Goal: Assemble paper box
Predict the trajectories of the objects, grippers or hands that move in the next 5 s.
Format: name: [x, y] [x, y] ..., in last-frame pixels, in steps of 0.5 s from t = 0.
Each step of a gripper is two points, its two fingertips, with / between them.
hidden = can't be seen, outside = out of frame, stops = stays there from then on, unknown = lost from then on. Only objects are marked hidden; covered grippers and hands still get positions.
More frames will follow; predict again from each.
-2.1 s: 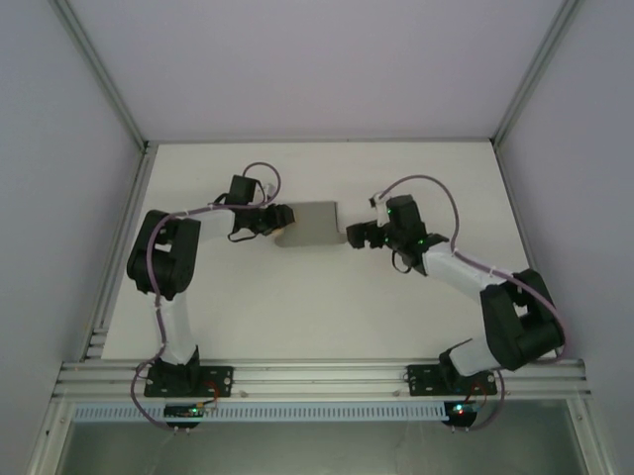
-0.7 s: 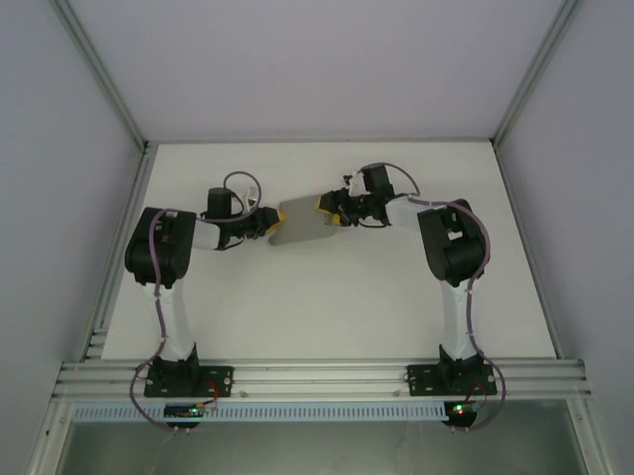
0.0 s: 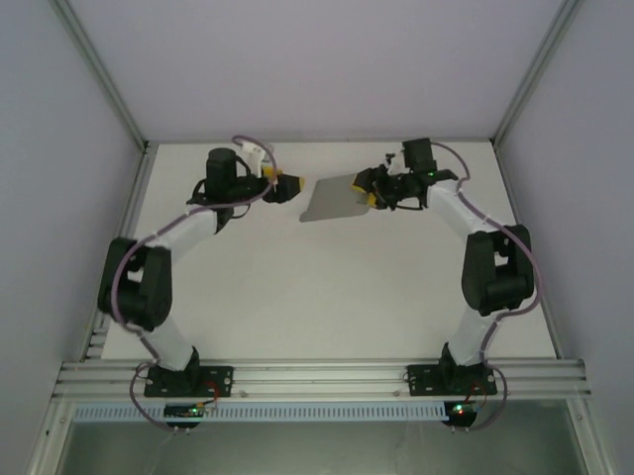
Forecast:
grey paper box: [337, 197] [354, 201] [349, 208] [347, 203] [331, 221] [325, 240] stops
robot's left gripper: [281, 169]/[303, 176] [322, 193]/[331, 231] [320, 195]/[326, 221] [320, 195]/[324, 211] [306, 213]/[308, 227] [305, 242]/[307, 253] [305, 242]/[307, 253] [305, 242]/[307, 253] [305, 241]/[307, 253] [305, 238]/[308, 250] [304, 237]/[308, 248]
robot's right gripper: [351, 185]/[359, 194] [369, 187]/[375, 201] [356, 196]/[361, 211] [352, 183]/[363, 218] [387, 166]/[417, 175] [364, 209]/[385, 189] [353, 220]/[366, 205] [352, 225]/[358, 217] [351, 224]/[351, 224] [348, 220]/[348, 220] [346, 221]/[346, 221]

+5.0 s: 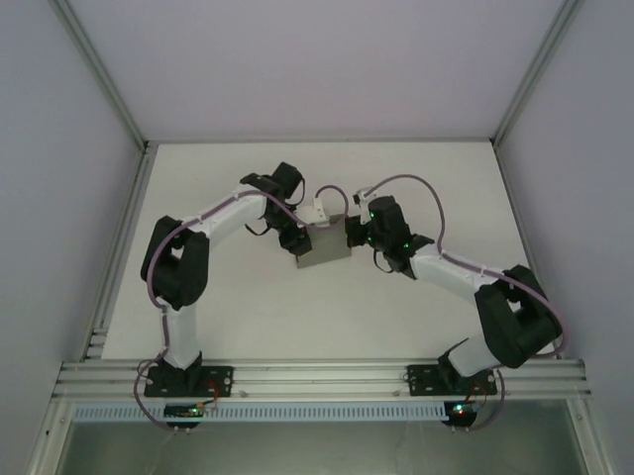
grey paper box: [322, 241] [320, 241] [315, 244] [310, 244] [308, 243] [306, 243] [309, 243] [311, 243] [314, 245] [320, 252] [322, 254]
robot's left gripper: [304, 237]/[308, 248] [304, 233]/[309, 248] [302, 217]/[315, 246] [269, 221]/[291, 237] [269, 229]/[275, 232] [273, 230]/[273, 230] [278, 228]/[278, 228] [281, 229]/[281, 229] [286, 231]/[286, 231] [288, 247]/[288, 247] [290, 249]/[290, 249]
robot's right gripper: [346, 221]/[346, 221] [345, 223]/[346, 223] [340, 225]/[341, 225] [336, 226]/[336, 226] [333, 225]/[333, 225] [331, 225]/[332, 225] [335, 229]/[335, 229] [338, 232]/[338, 232] [341, 235]/[341, 235] [340, 242]/[345, 241] [337, 253]/[357, 246]

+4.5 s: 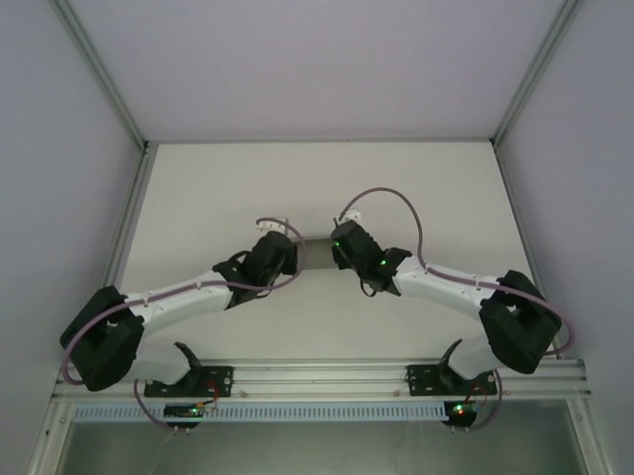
robot's left gripper: [288, 247]/[288, 247] [290, 249]/[290, 249] [293, 247]/[293, 247] [290, 249]/[297, 250] [280, 256]/[296, 262] [276, 246]/[298, 251] [283, 251]/[299, 252] [292, 254]/[296, 254] [293, 254]/[296, 254] [293, 250]/[295, 250] [277, 234]/[302, 238]
robot's right gripper: [340, 242]/[345, 241] [337, 253]/[357, 246] [345, 236]/[369, 234] [345, 239]/[363, 239] [344, 238]/[355, 239] [344, 238]/[354, 239] [344, 239]/[355, 241] [348, 244]/[351, 244] [350, 245]/[352, 245] [350, 239]/[351, 239] [346, 241]/[362, 241]

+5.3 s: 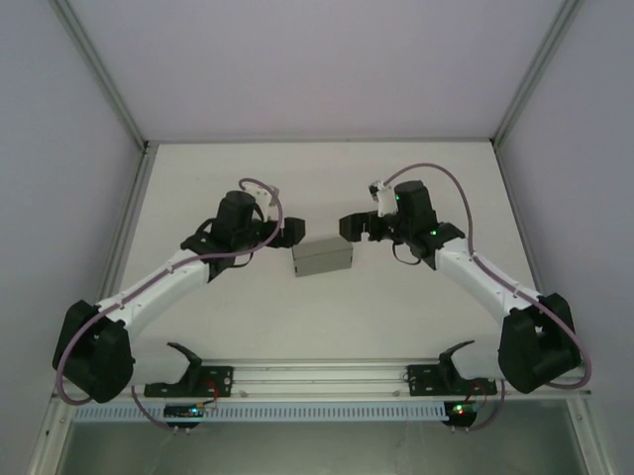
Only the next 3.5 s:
grey paper box: [322, 255] [321, 251] [319, 248] [319, 243] [325, 238] [330, 234] stops
robot's left gripper: [268, 215]/[299, 219] [229, 218]/[263, 216] [212, 230]/[247, 225] [205, 232]/[241, 226] [205, 233]/[240, 226] [204, 232]/[240, 226] [176, 224]/[210, 212] [159, 241]/[193, 229]
robot's right gripper: [339, 223]/[366, 217] [321, 266]/[322, 229] [327, 261]/[321, 233] [321, 245]/[320, 231] [331, 230]/[332, 212] [333, 264]/[333, 230] [388, 217]/[420, 198] [441, 237]/[477, 243]

